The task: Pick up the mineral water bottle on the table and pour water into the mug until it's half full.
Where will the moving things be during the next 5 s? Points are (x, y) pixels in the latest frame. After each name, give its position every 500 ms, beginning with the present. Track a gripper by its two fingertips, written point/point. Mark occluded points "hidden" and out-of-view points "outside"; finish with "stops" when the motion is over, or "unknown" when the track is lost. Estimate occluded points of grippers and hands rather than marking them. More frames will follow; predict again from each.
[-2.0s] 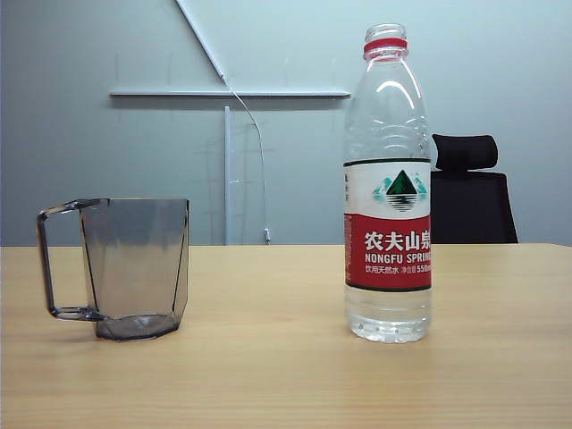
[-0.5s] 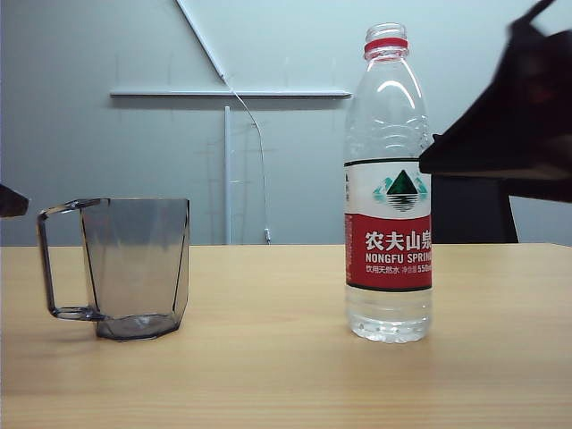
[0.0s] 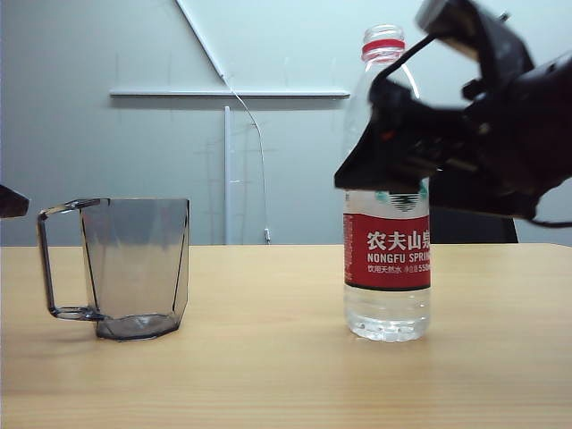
clear water bottle with red label: (386, 186) (385, 185) (387, 186) (335, 156) (294, 150) (263, 159) (255, 164) (254, 164) (250, 167) (259, 165) (266, 163)
robot's left gripper: (9, 202)/(9, 202) (8, 189)/(8, 189) (3, 157)/(3, 157) outside outside stops
robot's right gripper: (336, 181)/(411, 196) (333, 200)/(403, 212) (345, 196)/(384, 203) (305, 175)/(343, 173) (271, 170)/(298, 151) (248, 196)/(265, 165) (255, 200)/(264, 164) (259, 203)/(262, 164) (259, 198)/(258, 159) (271, 195)/(264, 156) (277, 190)/(269, 151)

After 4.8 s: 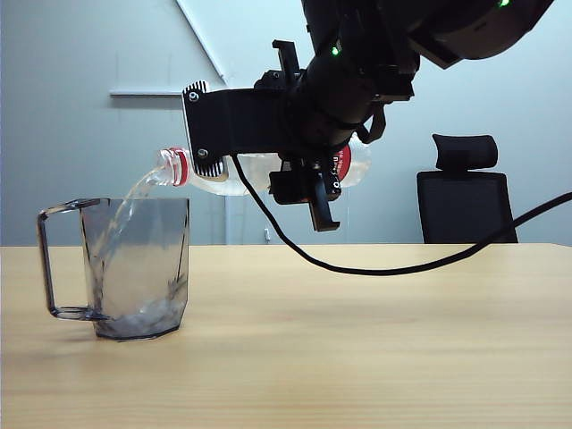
clear water bottle with red label: (265, 164) (267, 163) (268, 162) (267, 160) (260, 158) (264, 144) (276, 107) (337, 132) (379, 157) (386, 177) (385, 185)
robot's right gripper: (275, 191)/(268, 152) (279, 190)/(271, 151) (279, 189)/(270, 150) (279, 187)/(270, 148) (266, 188)/(261, 148) (272, 184)/(276, 145) (267, 133)/(292, 104) (299, 130)/(339, 132) (347, 175)/(389, 183) (345, 187)/(392, 195) (326, 198)/(402, 209)

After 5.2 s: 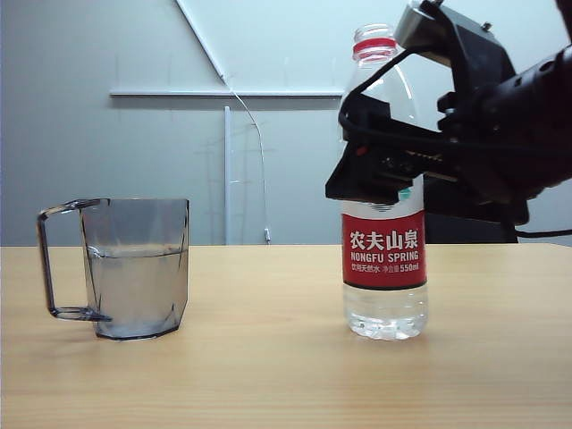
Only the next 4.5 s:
robot's right gripper: (329, 189)/(407, 202) (382, 191)/(466, 207) (504, 56)/(523, 71) (565, 61)/(565, 61) (565, 61)/(565, 61) outside outside stops

